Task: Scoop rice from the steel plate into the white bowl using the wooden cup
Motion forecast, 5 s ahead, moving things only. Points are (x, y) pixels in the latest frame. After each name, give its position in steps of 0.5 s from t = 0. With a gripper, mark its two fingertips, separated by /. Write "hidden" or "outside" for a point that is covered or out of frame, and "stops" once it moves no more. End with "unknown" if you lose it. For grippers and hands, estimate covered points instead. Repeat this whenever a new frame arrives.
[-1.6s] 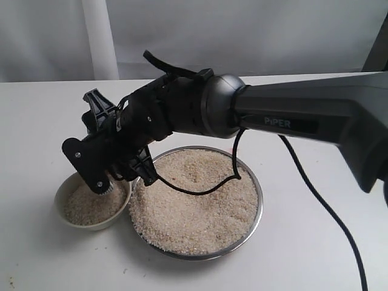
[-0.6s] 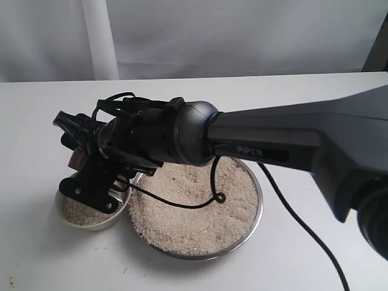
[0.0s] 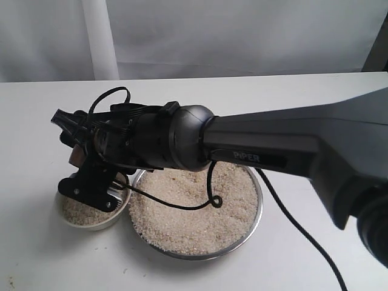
wooden cup: (90, 159) (87, 160) (96, 153) (140, 124) (199, 116) (213, 134) (213, 152) (202, 164) (186, 179) (177, 187) (169, 192)
robot's right gripper: (116, 153)/(77, 134) (113, 153)/(72, 135) (111, 160)/(73, 137) (148, 142)/(137, 100) (220, 131)/(210, 94) (233, 144)/(218, 112) (235, 157)/(217, 125) (225, 164)/(206, 135) (210, 182)/(188, 153) (198, 194)/(178, 164) (191, 206)/(173, 173)

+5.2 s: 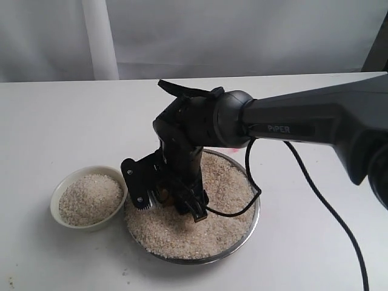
wooden cup: (166, 193) (167, 191) (167, 190) (168, 186) (169, 172) (167, 161) (128, 137) (105, 157) (100, 167) (100, 167) (102, 164)
robot's right gripper: (187, 210)/(172, 176) (182, 215)/(173, 179) (176, 214)/(173, 179) (177, 219)/(175, 184) (177, 191)/(175, 156) (175, 192)/(173, 157) (137, 159)/(133, 120) (123, 182)/(109, 144) (125, 166)/(104, 131) (123, 167)/(95, 137) (125, 159)/(93, 132)

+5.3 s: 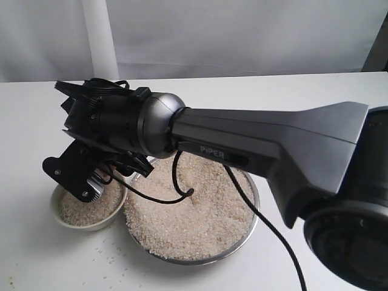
wooden cup: (103, 164) hidden hidden hidden hidden hidden (88, 83) (190, 43) (247, 33) (332, 0) hidden
robot's right gripper: (127, 157)/(95, 131) (124, 154)/(88, 130) (117, 154)/(79, 131) (112, 148)/(70, 128) (112, 144)/(70, 124) (104, 164)/(72, 131) (92, 101)/(92, 48) (195, 88)/(213, 46) (221, 41)/(250, 9) (280, 29)/(316, 2) (328, 1)/outside

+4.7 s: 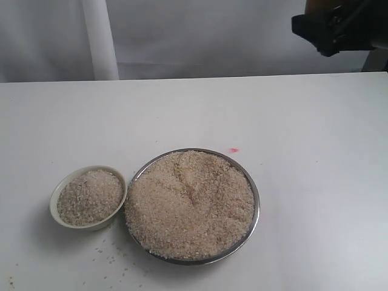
wooden cup: (332, 0) hidden hidden hidden (344, 61) (336, 118) (326, 148) (323, 158) (323, 162) (324, 164) (325, 165)
robot's right gripper: (295, 25)/(332, 7) (343, 6)/outside outside (326, 15)/(372, 7) (310, 78)/(352, 68) (306, 124)/(344, 117) (299, 152)/(335, 145) (298, 162)/(333, 156) (298, 168)/(333, 160) (295, 168)/(336, 157) (298, 147)/(342, 134)

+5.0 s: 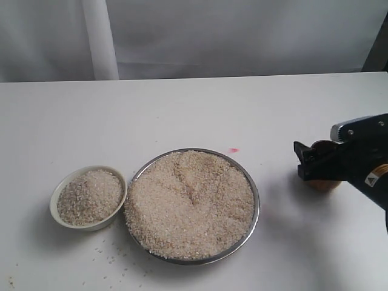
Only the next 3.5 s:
robot's right gripper: (298, 147)/(342, 134) (331, 95)/(369, 81) (385, 87)/(385, 87) outside outside outside outside outside

